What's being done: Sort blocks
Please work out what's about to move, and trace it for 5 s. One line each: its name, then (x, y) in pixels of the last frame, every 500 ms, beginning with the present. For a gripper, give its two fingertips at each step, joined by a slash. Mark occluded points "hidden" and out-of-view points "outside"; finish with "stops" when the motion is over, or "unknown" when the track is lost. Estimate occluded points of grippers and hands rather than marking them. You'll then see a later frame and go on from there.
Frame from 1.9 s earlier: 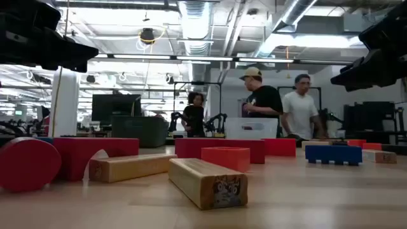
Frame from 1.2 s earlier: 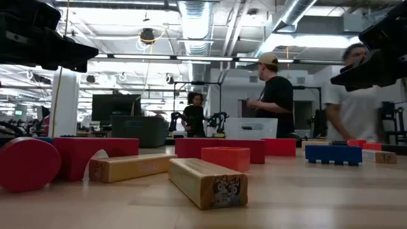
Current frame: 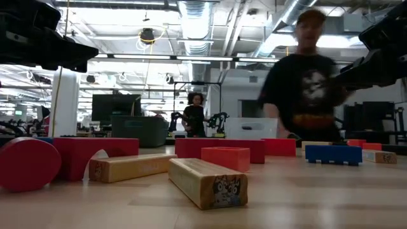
small red block: (86, 142) (86, 142) (86, 142) (86, 142) (86, 142) (86, 142) (86, 142) (92, 135) (122, 108) (140, 113) hidden
robot's left gripper: (94, 59)/(94, 59) (96, 51)/(96, 51) (101, 54)/(101, 54) (100, 64)/(100, 64) (98, 96)/(88, 93) (92, 126)/(75, 128) (88, 146)/(68, 150) (81, 144)/(73, 146) (132, 100)/(129, 102) (142, 123)/(141, 124) (143, 125)/(141, 127)
robot's right gripper: (335, 81)/(335, 81) (335, 81)/(335, 81) (328, 67)/(328, 67) (319, 29)/(319, 29) (302, 41)/(302, 41) (274, 40)/(271, 47) (247, 43)/(243, 55) (245, 47)/(241, 58) (240, 84)/(243, 93) (237, 78)/(240, 87) (241, 80)/(243, 88)

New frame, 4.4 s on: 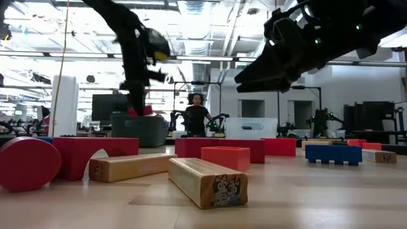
small blue block: hidden hidden hidden hidden hidden hidden hidden hidden hidden (186, 90) (229, 100)
robot's left gripper: (142, 115)/(141, 116) (143, 131)/(142, 133) (142, 84)/(138, 84) (81, 107)/(60, 107) (58, 125)/(26, 125) (104, 129)/(72, 131) (96, 135)/(54, 138) (95, 150)/(63, 156) (107, 131)/(91, 134) (191, 87)/(188, 89) (230, 99)/(231, 100)
robot's right gripper: (235, 79)/(239, 88) (241, 80)/(243, 88) (243, 82)/(248, 88) (244, 86)/(250, 89) (244, 84)/(250, 88) (244, 84)/(250, 88) (244, 81)/(250, 86) (244, 81)/(250, 86) (253, 76)/(259, 82) (272, 73)/(278, 80) (275, 84)/(280, 88)

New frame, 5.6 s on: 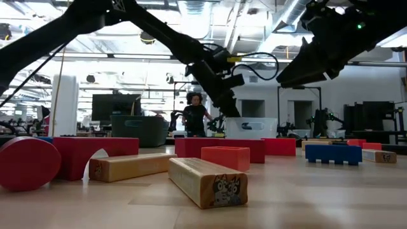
blue rectangular block: hidden hidden hidden hidden (166, 144) (159, 144) (156, 144) (155, 144) (197, 114) (241, 94) (249, 129)
robot's left gripper: (240, 120)/(241, 121) (217, 96)/(213, 92) (193, 103)/(197, 99) (196, 132)/(205, 130) (198, 145)/(206, 147) (182, 131)/(174, 136) (159, 144)/(141, 149) (156, 144)/(149, 146) (205, 105)/(202, 107) (239, 97)/(240, 98) (245, 112)/(246, 113)
robot's right gripper: (276, 80)/(282, 84) (282, 73)/(287, 78) (277, 81)/(284, 83) (274, 76)/(281, 79) (274, 75)/(280, 78) (274, 75)/(280, 78) (274, 75)/(281, 78) (274, 75)/(281, 78) (275, 76)/(281, 79) stops

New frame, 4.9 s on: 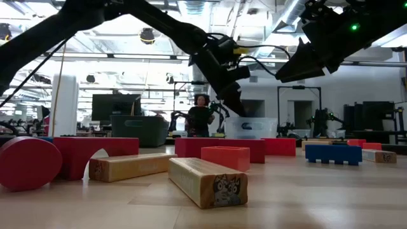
robot's left gripper: (244, 114)/(246, 115) (254, 95)/(249, 94) (280, 98)/(279, 98) (274, 117)/(273, 119) (181, 92)/(175, 91) (81, 107)/(66, 106) (58, 131)/(26, 129) (55, 137)/(20, 136) (51, 146)/(18, 146) (53, 139)/(35, 139) (122, 99)/(111, 100)
robot's right gripper: (275, 77)/(282, 79) (291, 82)/(297, 85) (313, 84)/(318, 90) (323, 84)/(328, 91) (308, 78)/(312, 84) (297, 81)/(303, 85) (290, 79)/(297, 83) (290, 79)/(297, 83) (290, 79)/(297, 83) (290, 79)/(297, 83) (289, 82)/(296, 85)

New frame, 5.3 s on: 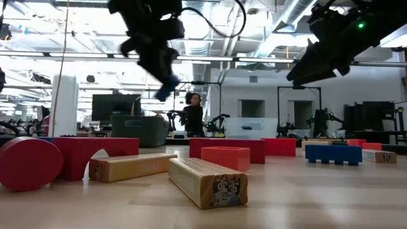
blue studded brick: (167, 88) (210, 58) (223, 38) (222, 38) (231, 55) (243, 89) (252, 128) hidden hidden hidden hidden
light wooden block: (316, 146) (316, 146) (316, 146) (316, 146) (316, 146) (316, 146) (316, 146) (316, 146) (316, 146) (317, 144) (300, 127)
robot's left gripper: (174, 87)/(170, 87) (220, 52)/(218, 50) (226, 33)/(225, 30) (225, 34)/(224, 32) (218, 40)/(218, 37) (193, 78)/(189, 75) (171, 89)/(167, 89) (168, 90)/(165, 89) (168, 90)/(165, 90) (164, 95)/(161, 96) (164, 95)/(161, 96)
robot's right gripper: (285, 78)/(292, 82) (244, 74)/(249, 78) (209, 62)/(215, 62) (208, 54)/(211, 55) (217, 64)/(220, 63) (245, 111)/(249, 110) (242, 126)/(245, 125) (268, 100)/(273, 100) (296, 142)/(304, 140) (310, 149)/(313, 147) (299, 124)/(300, 124)

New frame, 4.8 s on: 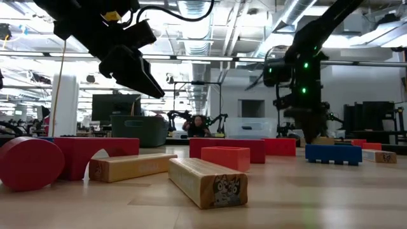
light wooden block: (317, 142) (274, 103) (230, 63) hidden hidden hidden hidden hidden hidden hidden hidden
robot's left gripper: (164, 95)/(161, 96) (180, 87)/(178, 84) (196, 68)/(196, 61) (189, 82)/(186, 77) (189, 77)/(187, 72) (188, 80)/(186, 75) (183, 91)/(181, 86) (179, 96)/(177, 93) (170, 108)/(166, 107) (168, 110)/(163, 110) (167, 112)/(162, 111)
robot's right gripper: (310, 143)/(310, 142) (255, 91)/(256, 92) (205, 44)/(206, 46) (388, 12)/(387, 16) outside outside (400, 88)/(406, 87) (350, 118)/(345, 114) (350, 132)/(338, 129) (349, 143)/(335, 137) (353, 151)/(340, 146)

